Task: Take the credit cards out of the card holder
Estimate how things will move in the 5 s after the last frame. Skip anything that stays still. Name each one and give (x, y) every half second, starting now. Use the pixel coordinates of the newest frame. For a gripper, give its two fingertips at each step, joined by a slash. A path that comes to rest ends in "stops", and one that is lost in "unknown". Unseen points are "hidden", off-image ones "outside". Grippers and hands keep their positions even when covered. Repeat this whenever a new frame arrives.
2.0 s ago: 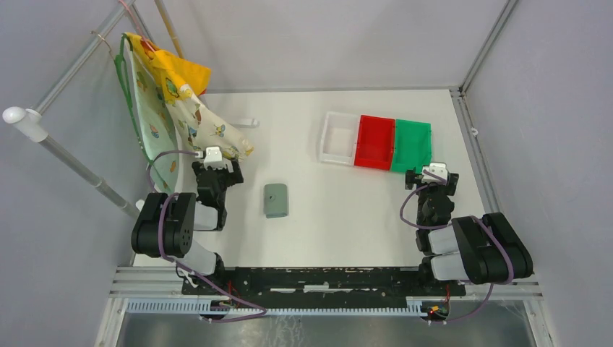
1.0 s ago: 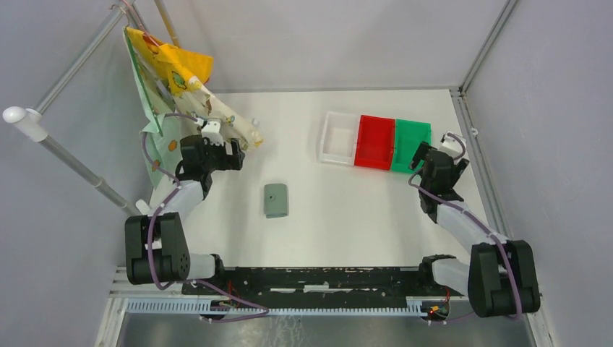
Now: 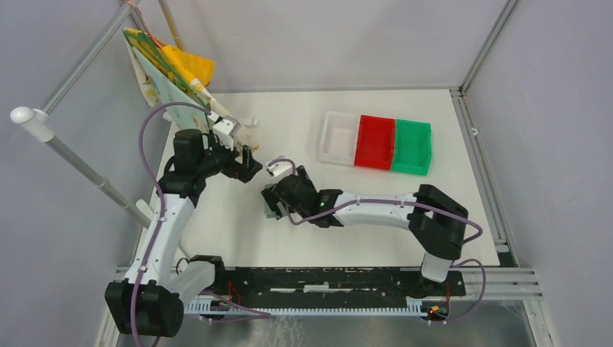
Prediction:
green card holder: (276, 200) hidden hidden (274, 200) (274, 200) (275, 200) (275, 200) (282, 199) (295, 194) (302, 191) (301, 190)
robot's left gripper: (240, 154)/(261, 165) (228, 153)/(252, 162) (232, 153)/(256, 162) (235, 143)/(259, 155) (241, 151)/(263, 163) (241, 156)/(263, 167) (241, 155)/(263, 165) (247, 172)/(268, 182) (267, 184)/(285, 192) (279, 179)/(294, 183) (284, 189)/(296, 192)
robot's right gripper: (275, 202)/(298, 187) (263, 203)/(286, 189) (262, 203)/(286, 192) (274, 216)/(294, 203) (296, 225)/(314, 205) (277, 216)/(288, 192) (282, 214)/(293, 192) (295, 218)/(303, 203) (311, 208)/(323, 194) (298, 207)/(310, 190) (297, 207)/(310, 190)

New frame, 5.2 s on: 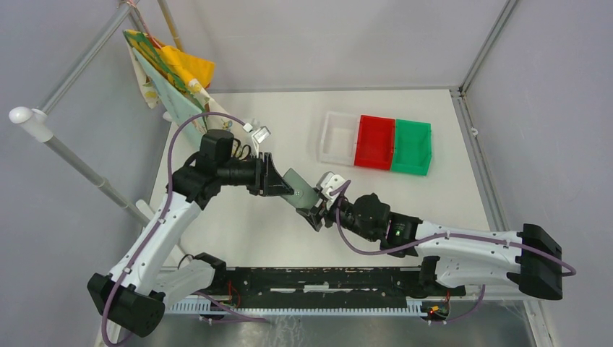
green card holder: (300, 190) (297, 194) (293, 201) (290, 203) (292, 212) (292, 211) stops
robot's left gripper: (287, 190)/(294, 191) (288, 189)/(293, 191) (283, 195)/(285, 201) (281, 195)/(283, 203) (282, 180)/(292, 198) (281, 194)/(288, 211) (283, 198)/(286, 206) (286, 186)/(289, 192) (287, 185)/(290, 192) (285, 200)/(289, 214) (284, 207)/(285, 216)
robot's right gripper: (297, 208)/(309, 190) (294, 213)/(307, 184) (300, 229)/(302, 199) (295, 217)/(294, 203) (299, 219)/(299, 211) (300, 216)/(300, 208) (297, 216)/(296, 203) (299, 214)/(299, 197) (301, 210)/(300, 203) (301, 216)/(301, 208) (295, 219)/(295, 211)

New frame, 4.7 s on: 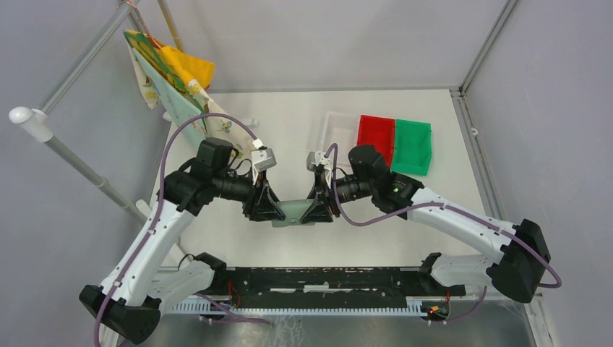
green card holder: (294, 213) (292, 201) (290, 190) (287, 181) (283, 173) (281, 173) (278, 173) (277, 173) (279, 173) (286, 171) (293, 174)
robot's left gripper: (283, 207)/(286, 217) (283, 208)/(285, 214) (283, 186)/(287, 191) (280, 171)/(285, 174) (277, 171)/(282, 175) (276, 173)/(281, 178) (272, 174)/(278, 179) (269, 172)/(275, 178) (271, 172)/(277, 178) (277, 169)/(282, 175) (285, 172)/(289, 177)
robot's right gripper: (301, 219)/(301, 211) (295, 218)/(294, 209) (290, 176)/(304, 158) (291, 179)/(308, 172) (288, 179)/(300, 178) (286, 177)/(295, 179) (280, 177)/(287, 181) (278, 180)/(279, 181) (283, 181)/(283, 181) (298, 189)/(298, 189) (300, 191)/(315, 182)

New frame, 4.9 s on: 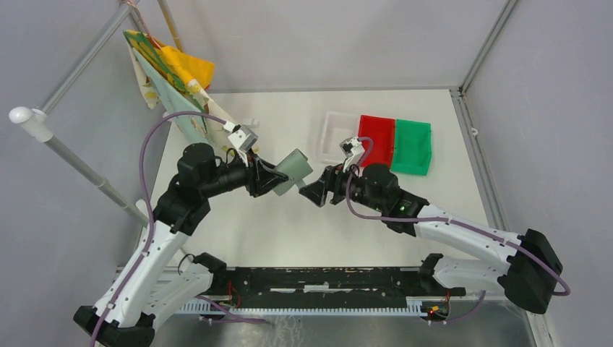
green card holder: (291, 172) (300, 185) (305, 193) (304, 191) (301, 190) (317, 214) (334, 239) (334, 240) stops
robot's left gripper: (283, 170)/(288, 175) (294, 185)/(296, 190) (298, 189)/(299, 193) (299, 189)/(300, 192) (296, 189)/(297, 191) (289, 173)/(300, 189) (276, 184)/(285, 207) (271, 181)/(281, 203) (270, 174)/(281, 193) stops
robot's right gripper: (300, 190)/(315, 183) (305, 200)/(313, 178) (313, 206)/(315, 186) (316, 208)/(317, 188) (310, 199)/(311, 189) (308, 196)/(308, 196) (313, 196)/(324, 184) (322, 247)/(341, 225) (319, 240)/(336, 222) (329, 240)/(344, 226) (330, 249)/(350, 230)

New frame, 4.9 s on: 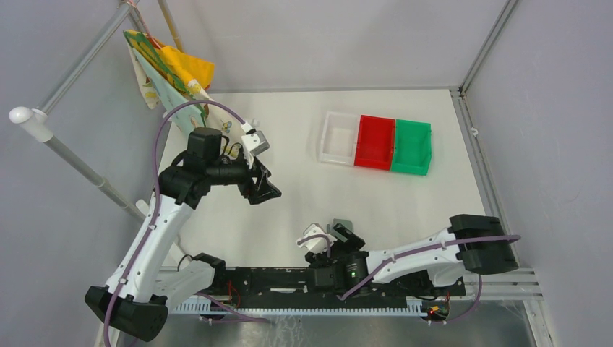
green card holder: (338, 238) (340, 237) (344, 234) (346, 234) (336, 237) (308, 237) (288, 236) (279, 230) (287, 205) (292, 187) (291, 189)
robot's left gripper: (272, 175)/(281, 192) (272, 175)/(281, 193) (273, 176)/(282, 193) (274, 175)/(282, 192) (275, 177)/(283, 196) (278, 196)/(282, 218) (277, 204)/(278, 226) (279, 213)/(279, 213) (286, 180)/(286, 180) stops
robot's right gripper: (329, 247)/(347, 229) (335, 249)/(353, 232) (344, 238)/(348, 234) (352, 238)/(363, 232) (351, 236)/(351, 236) (320, 230)/(320, 230) (296, 229)/(296, 229) (289, 217)/(290, 215) (311, 221)/(317, 197) (308, 216)/(313, 191) (303, 209)/(306, 185)

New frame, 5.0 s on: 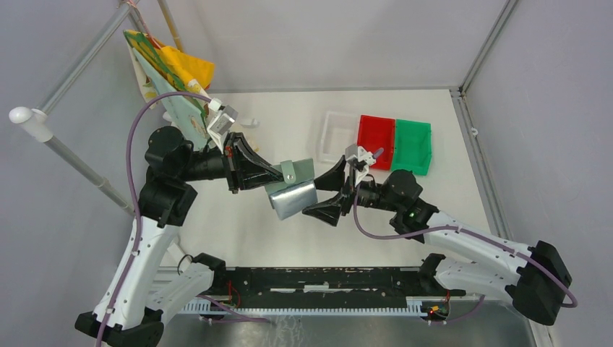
robot's left gripper: (285, 175)/(285, 175) (286, 174)/(286, 174) (287, 173)/(287, 173) (287, 173)/(287, 173) (282, 159)/(287, 182) (282, 175)/(283, 179) (283, 180)/(283, 180) (286, 188)/(286, 188) (282, 196)/(282, 196) (282, 198)/(282, 199) (283, 176)/(287, 199)
robot's right gripper: (303, 209)/(306, 185) (300, 194)/(304, 174) (302, 192)/(302, 171) (297, 174)/(297, 173) (300, 174)/(300, 174) (299, 181)/(299, 181) (297, 189)/(297, 187) (291, 195)/(291, 186) (287, 197)/(286, 192) (285, 199)/(285, 199) (284, 190)/(284, 190)

